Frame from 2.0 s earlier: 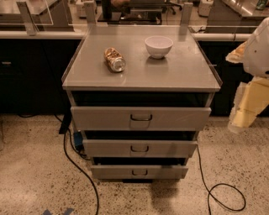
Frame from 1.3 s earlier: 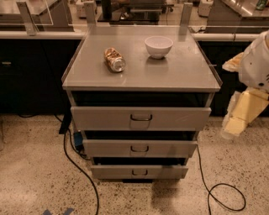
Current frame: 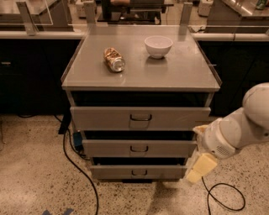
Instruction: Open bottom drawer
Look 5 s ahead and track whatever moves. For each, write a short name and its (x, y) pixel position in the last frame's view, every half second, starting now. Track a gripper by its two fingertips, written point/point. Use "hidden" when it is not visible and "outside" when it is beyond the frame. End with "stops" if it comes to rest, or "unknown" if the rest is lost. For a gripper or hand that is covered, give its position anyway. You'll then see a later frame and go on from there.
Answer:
robot gripper: (194, 129)/(187, 182) (189, 140)/(181, 191) (189, 136)/(179, 188) (185, 143)/(174, 191) (177, 149)/(169, 193) (175, 157)/(167, 197) (174, 160)/(166, 200) (172, 165)/(164, 204) (170, 171)/(161, 208) (168, 176)/(159, 211) (162, 179)/(157, 212)

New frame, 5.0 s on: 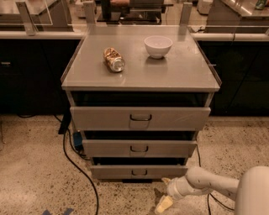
robot gripper: (162, 179)/(157, 212) (161, 180)/(156, 213) (160, 175)/(156, 210) (158, 168)/(156, 204) (156, 162)/(155, 199) (153, 167)/(153, 202) (150, 172)/(150, 206) (149, 171)/(150, 206) (150, 166)/(150, 202) (151, 160)/(152, 196) (151, 160)/(151, 195)

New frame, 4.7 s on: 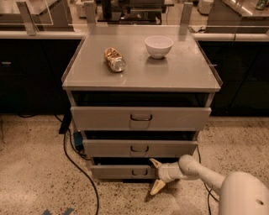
gray drawer with black handle: (139, 170) (139, 170) (139, 171) (139, 173) (139, 173) (139, 174) (139, 174) (139, 176) (139, 177) (139, 181) (140, 189)
robot gripper: (150, 159)/(152, 194) (151, 161)/(150, 195) (151, 163)/(150, 197) (151, 166)/(150, 199) (150, 166)/(150, 200) (150, 167)/(150, 201) (150, 167)/(150, 201) (149, 172)/(150, 206) (149, 174)/(152, 209) (149, 179)/(153, 212) (150, 189)/(157, 213)

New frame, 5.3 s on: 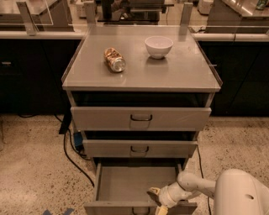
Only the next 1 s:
robot gripper: (150, 189)/(157, 213) (153, 195)/(159, 213) (156, 203)/(162, 213)

